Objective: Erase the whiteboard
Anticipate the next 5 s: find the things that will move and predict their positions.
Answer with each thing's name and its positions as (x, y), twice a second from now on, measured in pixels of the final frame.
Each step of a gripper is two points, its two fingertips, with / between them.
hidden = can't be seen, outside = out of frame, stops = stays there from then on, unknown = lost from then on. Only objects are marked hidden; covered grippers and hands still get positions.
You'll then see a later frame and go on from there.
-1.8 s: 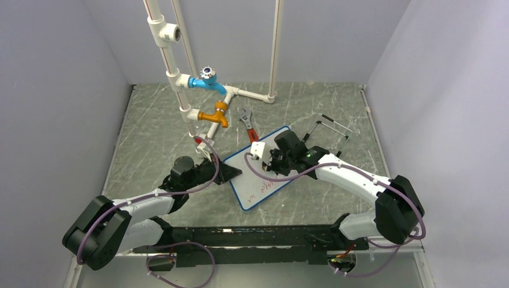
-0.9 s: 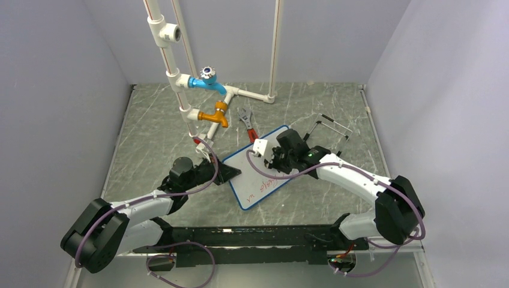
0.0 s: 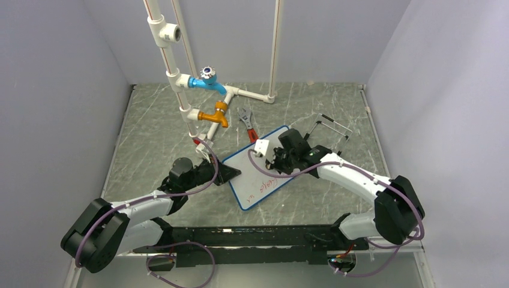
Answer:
yellow and black eraser: (270, 166) (269, 167) (270, 166) (266, 171) (266, 173) (283, 152) (272, 165) (278, 158) (280, 157) (278, 159) (284, 155)
robot's right gripper: (276, 166)/(276, 166) (270, 173)/(270, 173) (279, 164)/(279, 163) (274, 169)/(274, 169) (278, 163)/(278, 163) (287, 154)/(288, 154) (275, 169)/(275, 168) (284, 158)/(284, 157) (285, 158)/(285, 158) (277, 166)/(278, 165) (289, 154)/(290, 154)

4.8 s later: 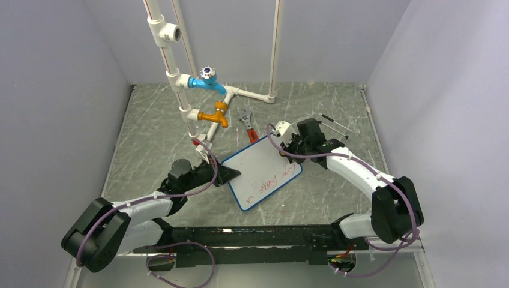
yellow and black eraser: (285, 154) (283, 155) (284, 154) (288, 151) (286, 152) (282, 154) (283, 151) (286, 151) (290, 158) (294, 163) (286, 166)
robot's right gripper: (288, 155)/(289, 155) (278, 167)/(278, 166) (291, 153)/(292, 152) (287, 158)/(287, 158) (285, 159)/(285, 158) (291, 148)/(291, 148) (285, 158)/(285, 157) (290, 152)/(290, 152) (291, 172)/(291, 172) (300, 164)/(300, 163) (289, 170)/(289, 169)

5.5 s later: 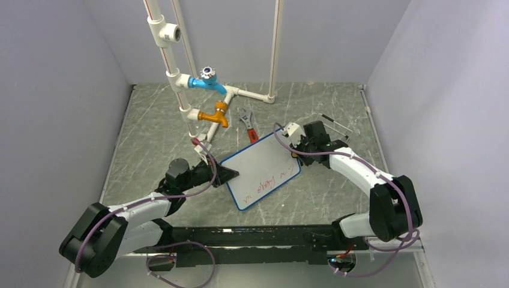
blue-framed whiteboard: (261, 167) (261, 168) (261, 168) (261, 168) (261, 168) (261, 167) (263, 168) (264, 169) (263, 166) (261, 158) (259, 151)
yellow and black eraser: (296, 155) (295, 156) (288, 161) (283, 162) (270, 155) (262, 145) (256, 147) (245, 159) (259, 158) (267, 166) (268, 166)
robot's left gripper: (238, 172)/(238, 173) (238, 173)/(238, 173) (238, 172)/(238, 173) (237, 172)/(238, 173) (237, 172)/(238, 172) (237, 171)/(238, 171) (238, 171)/(238, 171) (240, 171)/(240, 172) (241, 171)/(241, 171) (237, 163)/(237, 164) (236, 158)/(236, 159)
robot's right gripper: (300, 157)/(301, 157) (281, 172)/(282, 172) (295, 160)/(296, 160) (293, 161)/(293, 161) (275, 148)/(275, 148) (264, 146)/(264, 145) (252, 152)/(252, 151) (259, 148)/(259, 148) (249, 170)/(249, 169) (278, 165)/(278, 165) (268, 170)/(268, 170)

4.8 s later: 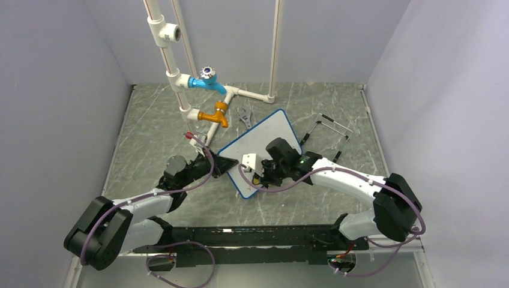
yellow and black eraser: (258, 181) (268, 162) (252, 177) (252, 181) (245, 194) (246, 197) (248, 194) (250, 192) (250, 196) (257, 183) (254, 183)
robot's right gripper: (262, 181)/(262, 180) (278, 157)/(278, 157) (257, 175)/(257, 174) (250, 189)/(250, 188) (260, 174)/(260, 174) (254, 190)/(254, 190) (257, 191)/(257, 191) (263, 183)/(263, 183) (256, 198)/(256, 197) (262, 186)/(262, 186) (262, 181)/(262, 181)

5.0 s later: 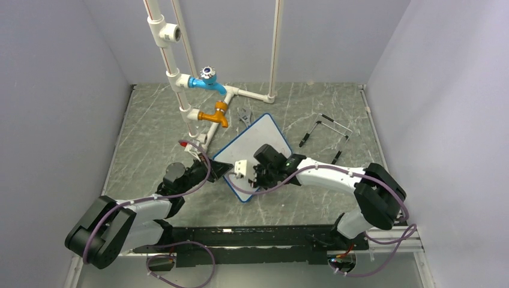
yellow and black eraser: (254, 183) (251, 193) (258, 176) (260, 171) (261, 170) (261, 177) (255, 190) (260, 181) (266, 171) (258, 185) (262, 176)
robot's right gripper: (261, 183)/(261, 182) (258, 191)/(258, 190) (268, 170)/(268, 169) (259, 185)/(259, 185) (261, 184)/(261, 184) (270, 175)/(270, 174) (262, 192)/(262, 191) (269, 178)/(269, 177) (273, 176)/(273, 175) (265, 188)/(265, 188) (275, 172)/(275, 172)

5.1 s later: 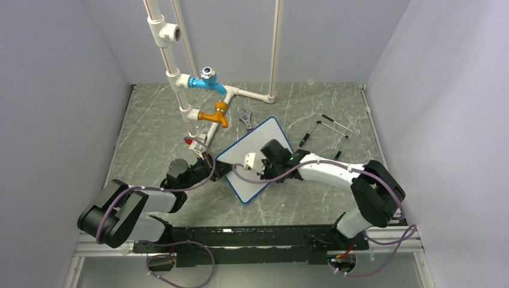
yellow and black eraser: (263, 173) (266, 173) (269, 173) (270, 172) (270, 171) (271, 162) (270, 164) (276, 154) (258, 175) (260, 180) (270, 178)
robot's right gripper: (272, 176)/(272, 176) (278, 172)/(278, 171) (272, 185)/(272, 185) (281, 174)/(281, 174) (278, 178)/(278, 178) (281, 163)/(281, 162) (273, 178)/(273, 177) (281, 159)/(281, 158) (257, 182)/(257, 182) (277, 164)/(278, 163) (279, 174)/(279, 173)

